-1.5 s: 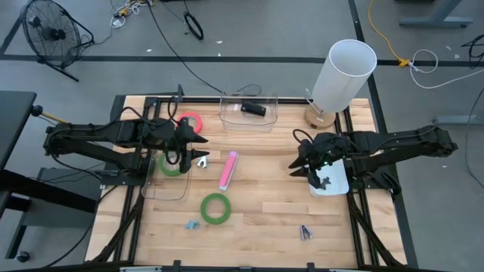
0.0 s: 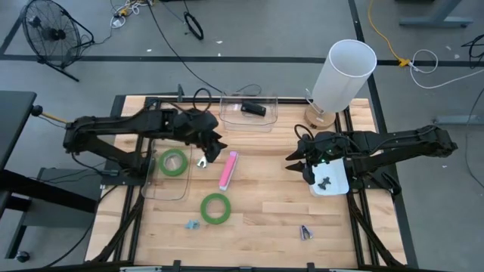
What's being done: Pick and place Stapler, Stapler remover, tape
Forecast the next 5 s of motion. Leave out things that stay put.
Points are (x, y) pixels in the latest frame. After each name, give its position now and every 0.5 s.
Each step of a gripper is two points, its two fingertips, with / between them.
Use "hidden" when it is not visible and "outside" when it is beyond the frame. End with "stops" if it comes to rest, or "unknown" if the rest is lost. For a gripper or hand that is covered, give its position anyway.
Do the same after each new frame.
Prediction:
pink stapler: (228, 170) (228, 170) (228, 170) (228, 170) (228, 170) (228, 170) (228, 169) (230, 162) (237, 136) (239, 114) (243, 104)
robot's left gripper: (222, 138)/(227, 146) (227, 145)/(232, 153) (228, 145)/(234, 151) (226, 150)/(237, 159) (226, 159)/(237, 167) (222, 163)/(233, 171) (225, 166)/(230, 170) (228, 159)/(233, 164) (237, 130)/(241, 136) (240, 107)/(242, 113) (242, 98)/(243, 105)

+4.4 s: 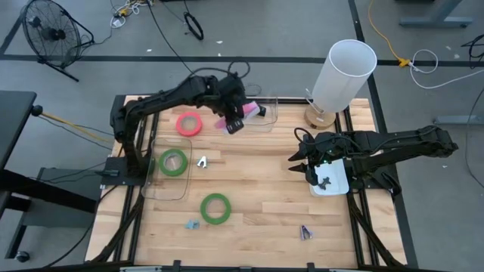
pink stapler: (237, 117) (243, 104) (243, 105) (242, 110) (242, 114) (242, 116) (241, 117) (242, 117) (242, 117) (242, 117) hidden
robot's left gripper: (237, 112)/(239, 118) (243, 98)/(244, 106) (244, 101)/(244, 108) (244, 107)/(243, 114) (244, 109)/(244, 115) (243, 114)/(243, 120) (245, 111)/(243, 122) (244, 105)/(244, 117) (254, 102)/(254, 112) (254, 114)/(255, 120) (257, 132)/(257, 132)

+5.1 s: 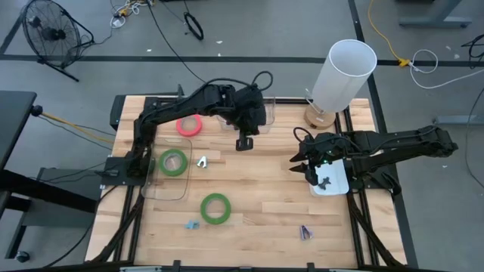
robot's left gripper: (258, 134)/(258, 134) (269, 142)/(269, 142) (256, 158)/(256, 158) (233, 141)/(233, 141) (206, 121)/(206, 121) (206, 106)/(206, 106) (214, 95)/(214, 95) (229, 116)/(229, 116) (224, 131)/(224, 132) stops
robot's right gripper: (290, 170)/(290, 162) (290, 170)/(290, 162) (291, 174)/(291, 166) (291, 174)/(291, 166) (291, 173)/(291, 165) (290, 172)/(290, 164) (290, 172)/(289, 164) (290, 173)/(290, 165) (305, 195)/(300, 187) (318, 217)/(310, 210) (323, 225)/(313, 224)

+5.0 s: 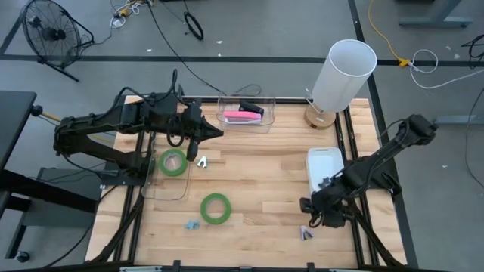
purple staple remover: (306, 233) (306, 233) (306, 233) hidden hidden hidden hidden (304, 230) (301, 219) (302, 203) (308, 187)
robot's right gripper: (323, 225)/(313, 224) (321, 226)/(313, 228) (315, 229)/(309, 233) (314, 232)/(307, 235) (313, 233)/(309, 235) (313, 235)/(313, 235) (313, 235)/(313, 236) (311, 234)/(311, 234) (305, 224)/(305, 224) (304, 214)/(304, 214) (310, 193)/(309, 193)

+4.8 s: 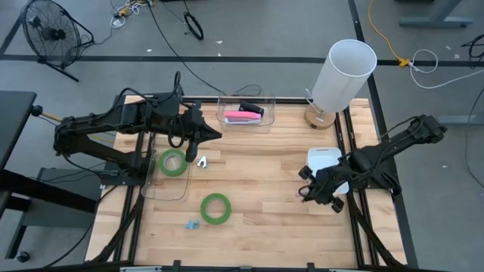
purple staple remover: (304, 193) (310, 184) hidden hidden hidden hidden hidden (314, 172) stops
robot's left gripper: (222, 135)/(222, 136) (222, 135)/(222, 136) (222, 135)/(222, 136) (222, 135)/(222, 136) (222, 135)/(222, 136) (222, 135)/(222, 136) (221, 150)/(221, 153) (218, 179)/(215, 190) (204, 219)/(201, 229) (194, 239)/(193, 250) (191, 241)/(191, 251)
robot's right gripper: (306, 201)/(306, 201) (313, 179)/(313, 179) (319, 167)/(319, 167) (322, 165)/(321, 164) (317, 159)/(316, 155) (295, 162)/(295, 152) (278, 159)/(278, 147) (279, 161)/(279, 149) stops

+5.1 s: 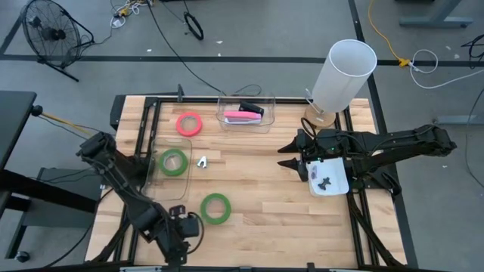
robot's left gripper: (188, 236)/(188, 247) (178, 230)/(181, 246) (180, 225)/(184, 239) (185, 220)/(189, 233) (187, 222)/(189, 236) (186, 229)/(188, 243) (181, 227)/(185, 240) (185, 223)/(190, 235) (188, 227)/(191, 235) (188, 232)/(189, 234) (190, 233)/(191, 236)

